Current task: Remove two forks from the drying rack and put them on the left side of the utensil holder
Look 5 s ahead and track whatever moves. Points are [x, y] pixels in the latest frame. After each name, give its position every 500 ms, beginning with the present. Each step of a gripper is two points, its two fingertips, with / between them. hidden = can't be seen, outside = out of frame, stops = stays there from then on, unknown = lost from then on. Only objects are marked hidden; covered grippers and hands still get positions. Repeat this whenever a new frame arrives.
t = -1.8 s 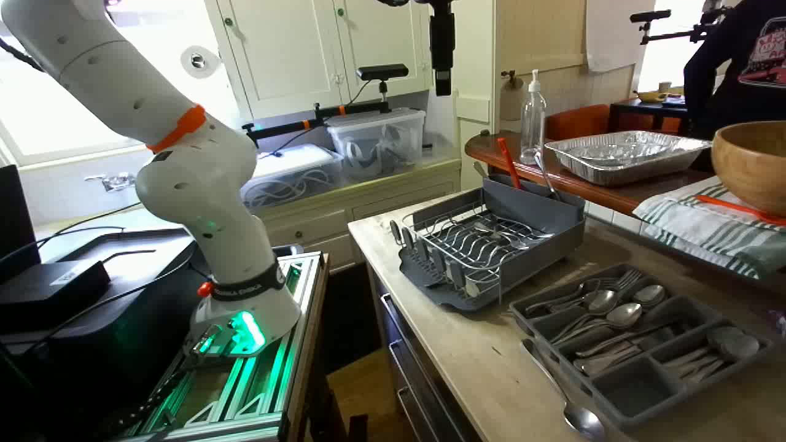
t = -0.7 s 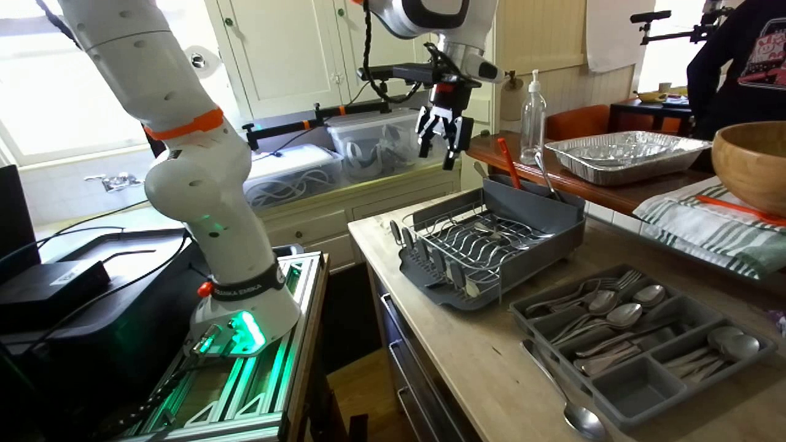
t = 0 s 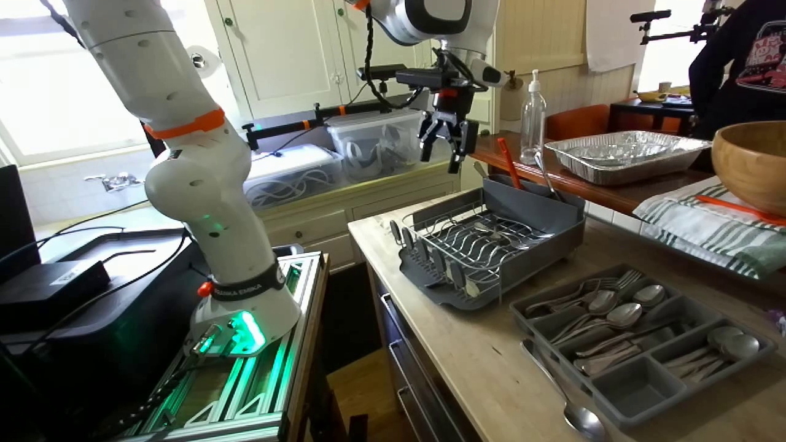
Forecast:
gripper: [453, 174]/[426, 163] [481, 194]/[445, 186] [488, 200]/[454, 199] [496, 202]/[462, 201] [513, 209]/[478, 211] [501, 208]/[468, 209] [493, 217]/[461, 217] [485, 218]/[453, 220] [490, 211]/[459, 214] [503, 210]/[469, 212] [509, 226]/[474, 228]

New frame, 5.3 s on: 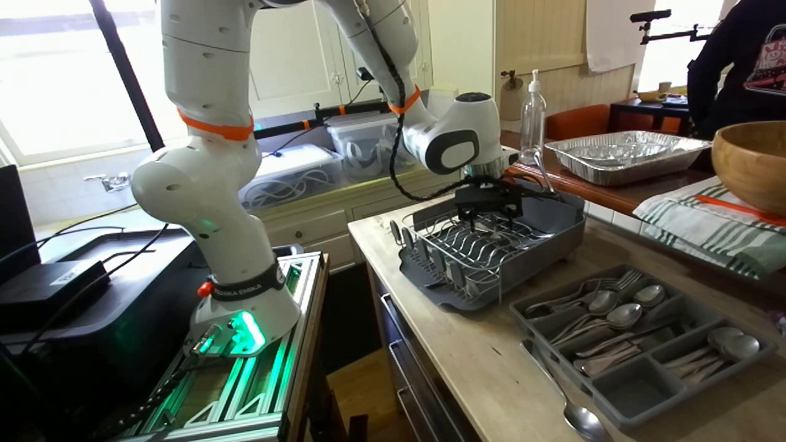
silver fork: [488, 230] [488, 230] [488, 230] [489, 228] [486, 222] [482, 216] [481, 213] stops
gripper: [510, 228]/[475, 231] [513, 221]/[479, 225] [506, 224]/[482, 226] [499, 225]/[494, 225] [497, 223]/[494, 223] [491, 212]/[487, 213] [488, 203]/[485, 204] [488, 204]/[484, 205] [487, 207]/[482, 207] [492, 200]/[487, 200] [485, 199]/[481, 199]

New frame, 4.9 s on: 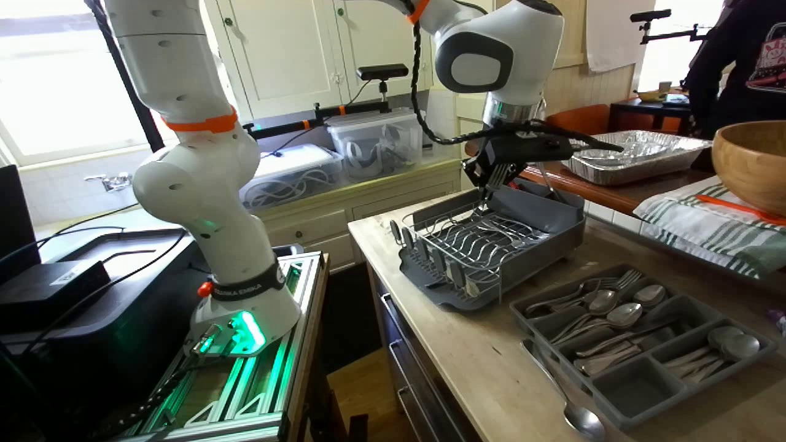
silver fork: [478, 210] [477, 204] [486, 203] [470, 193] [470, 194] [503, 211] [537, 228] [547, 246] [564, 273] [566, 285] [556, 284]
gripper: [487, 200]/[482, 200] [491, 190]/[488, 191] [508, 196]/[505, 196] [488, 177]/[484, 178] [488, 187]/[486, 187] [547, 213]/[547, 213] [555, 210]/[556, 210] [556, 221]/[558, 222] [575, 263]/[577, 265] [586, 271]/[587, 273] [569, 271]/[570, 273]

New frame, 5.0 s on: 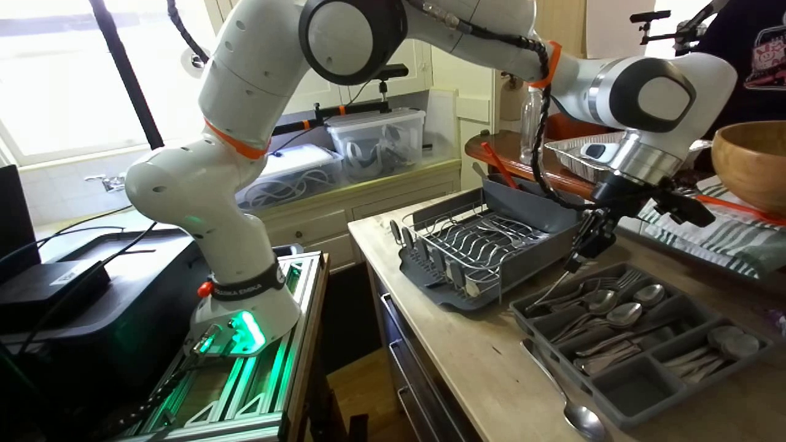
silver fork: [556, 284] [556, 284] [564, 291] [569, 296] stops
gripper: [569, 271]/[570, 273] [561, 273]/[562, 275] [562, 287]/[564, 289] [567, 279]/[572, 286] [566, 216]/[578, 223] [528, 199]/[541, 201] [534, 197]/[543, 198] [540, 192]/[532, 196] [535, 188]/[517, 195] [539, 186]/[512, 193] [516, 198]/[485, 206]

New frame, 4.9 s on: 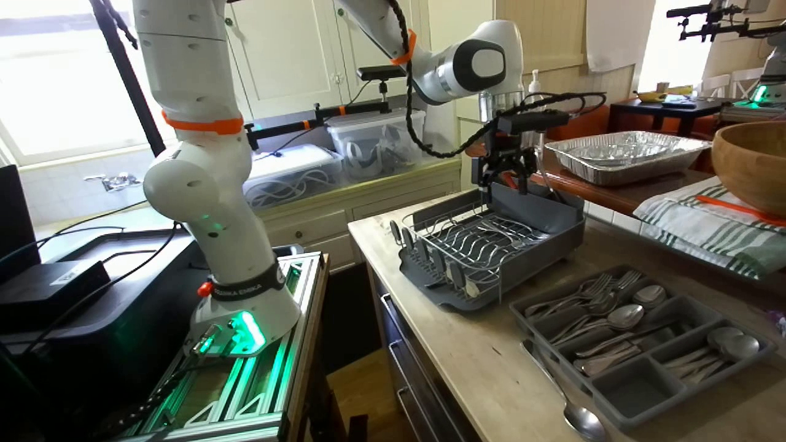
gripper: [522, 195]/[491, 203] [497, 215]/[465, 222] [506, 225]/[474, 233] [508, 227]/[477, 235] [512, 235]/[483, 243] [513, 241]/[488, 248] [507, 248]/[491, 252] [502, 248]/[498, 249] [508, 235]/[505, 236] [539, 191]/[539, 192] [538, 186]/[523, 193]

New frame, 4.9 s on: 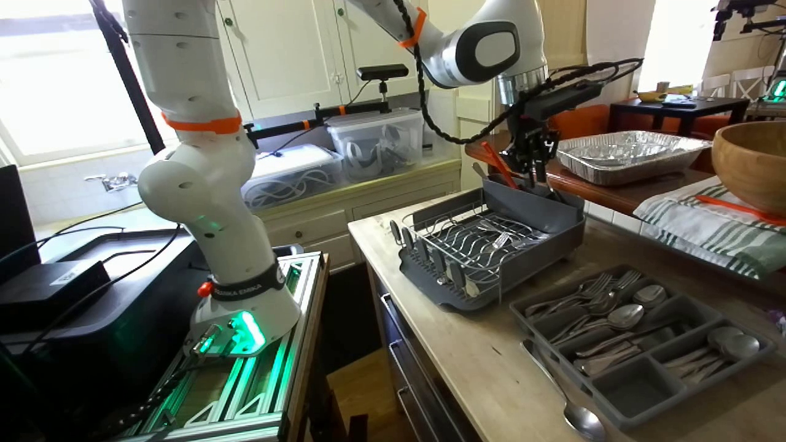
silver fork: [505, 233] [505, 233] [505, 233] [505, 233] [505, 233] [505, 233] [505, 233] [505, 236] [505, 239] [513, 231] [527, 217]
gripper: [542, 183]/[532, 187] [530, 208]/[500, 217] [520, 222]/[486, 226] [516, 209]/[484, 207] [518, 210]/[485, 208] [517, 225]/[485, 222] [524, 234]/[492, 234] [515, 242]/[492, 241] [505, 244]/[499, 244] [513, 229]/[509, 229] [543, 183]/[542, 183]

